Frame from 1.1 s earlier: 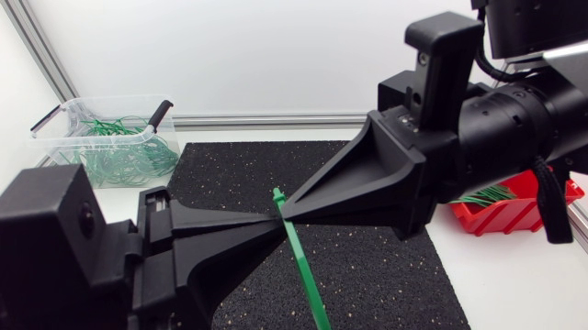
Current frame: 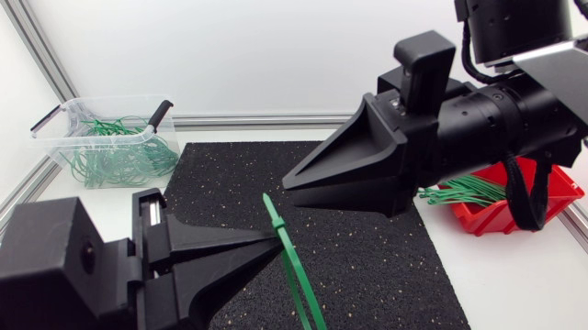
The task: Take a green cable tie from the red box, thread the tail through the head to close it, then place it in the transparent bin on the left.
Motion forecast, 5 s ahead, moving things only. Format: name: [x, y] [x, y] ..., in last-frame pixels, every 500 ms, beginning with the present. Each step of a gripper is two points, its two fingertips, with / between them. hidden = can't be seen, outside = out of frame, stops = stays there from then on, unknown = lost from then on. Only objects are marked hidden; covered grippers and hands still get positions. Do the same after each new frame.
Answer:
robot's left gripper: [287, 244]/[288, 245] [283, 241]/[283, 241] [282, 237]/[282, 238] [291, 251]/[292, 251] [295, 255]/[295, 255] [282, 234]/[283, 235] [282, 234]/[283, 235] [285, 235]/[285, 236] [294, 246]/[294, 247] [296, 247]/[296, 248] [301, 252]/[301, 253]
robot's right gripper: [277, 185]/[286, 203] [261, 199]/[272, 213] [258, 203]/[268, 215] [255, 190]/[256, 191] [264, 176]/[269, 183] [262, 180]/[274, 198] [258, 208]/[268, 219] [259, 214]/[264, 220] [266, 213]/[266, 214] [266, 213]/[266, 213] [273, 219]/[273, 219]

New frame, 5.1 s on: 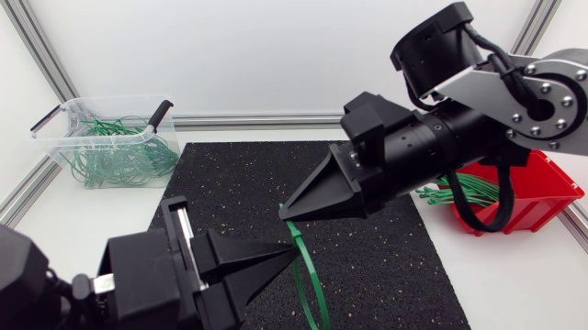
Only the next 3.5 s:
green cable tie: [307, 274] [221, 171] [106, 72] [112, 115] [115, 136] stops
robot's left gripper: [300, 251]/[301, 251] [210, 159]/[211, 159] [95, 64]/[95, 64] [95, 105]/[105, 104] [70, 111]/[111, 108] [59, 150]/[108, 146] [45, 179]/[99, 175] [43, 197]/[99, 193]
robot's right gripper: [276, 217]/[279, 219] [301, 192]/[332, 193] [317, 185]/[353, 177] [321, 191]/[357, 179] [359, 181]/[397, 168] [418, 184]/[463, 173] [449, 188]/[501, 178] [454, 197]/[508, 191]

